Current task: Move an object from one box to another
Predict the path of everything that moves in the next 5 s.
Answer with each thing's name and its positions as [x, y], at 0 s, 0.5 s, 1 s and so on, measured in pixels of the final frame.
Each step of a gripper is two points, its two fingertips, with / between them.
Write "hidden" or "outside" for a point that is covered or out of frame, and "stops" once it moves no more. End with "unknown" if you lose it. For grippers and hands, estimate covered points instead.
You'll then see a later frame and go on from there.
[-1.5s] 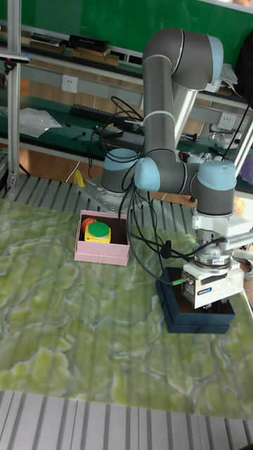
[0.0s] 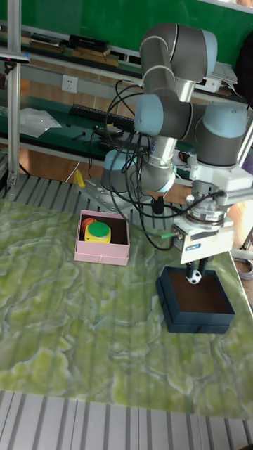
small toy soccer ball: [194, 277] [173, 264] [152, 251] [135, 239] [123, 224] [120, 204] [122, 197] [124, 197] [124, 201] [124, 205] [123, 209]
robot gripper: [189, 278]/[200, 275] [168, 265]/[180, 262] [147, 251]/[160, 250] [130, 239]/[142, 239] [118, 225]/[131, 224] [115, 206]/[127, 204] [117, 198]/[129, 196] [119, 199]/[131, 196] [118, 203]/[131, 200] [118, 207]/[131, 204] [118, 210]/[130, 208]

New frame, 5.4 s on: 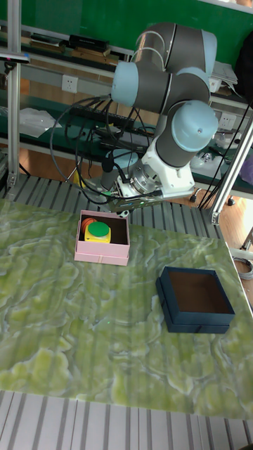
small toy soccer ball: [123, 211] [121, 216] [121, 221] [120, 222] [120, 223] [120, 225] [121, 224] [121, 224] hidden hidden hidden
robot gripper: [117, 213]/[129, 210] [116, 218]/[128, 215] [115, 222]/[127, 219] [115, 224]/[127, 221] [115, 225]/[126, 222] [114, 226]/[126, 223] [115, 226]/[127, 223] [117, 228]/[129, 226] [121, 235]/[132, 233] [125, 242]/[136, 241] [135, 253]/[144, 252]

